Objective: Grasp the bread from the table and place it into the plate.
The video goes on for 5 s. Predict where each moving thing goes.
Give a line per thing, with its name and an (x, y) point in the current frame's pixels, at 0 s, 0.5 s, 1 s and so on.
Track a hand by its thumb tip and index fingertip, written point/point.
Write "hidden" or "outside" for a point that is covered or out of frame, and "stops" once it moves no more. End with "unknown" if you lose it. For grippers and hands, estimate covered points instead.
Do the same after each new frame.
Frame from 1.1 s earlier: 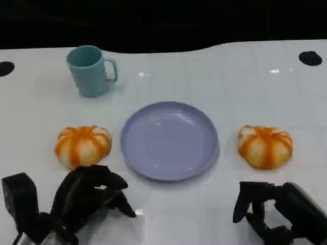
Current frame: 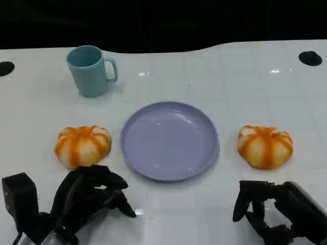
orange-striped bread roll: (265, 146) (265, 146) (265, 146) (265, 146) (265, 146) (265, 146) (264, 143) (263, 141) (269, 144) (248, 120) (211, 121)
right robot hand: (247, 213)/(235, 220) (247, 205)/(230, 202) (249, 200)/(227, 165) (267, 187)/(240, 140) (271, 182)/(243, 135) (270, 179)/(243, 134) (270, 175)/(245, 129) (264, 162)/(244, 128) (269, 164)/(252, 135) (248, 144)/(233, 112) (213, 146)/(195, 115)

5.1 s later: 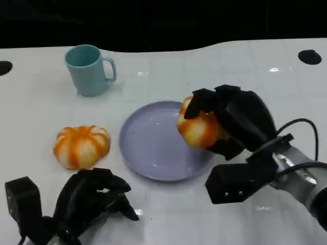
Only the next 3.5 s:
orange-striped bread roll: (202, 123) (183, 131) (172, 131) (163, 150) stops
right robot hand: (206, 147)/(186, 117) (186, 153)/(166, 126) (178, 153)/(156, 112) (182, 158)/(160, 110) (207, 168)/(185, 125) (243, 177)/(225, 166) (259, 197)/(247, 205) (259, 202)/(250, 211)

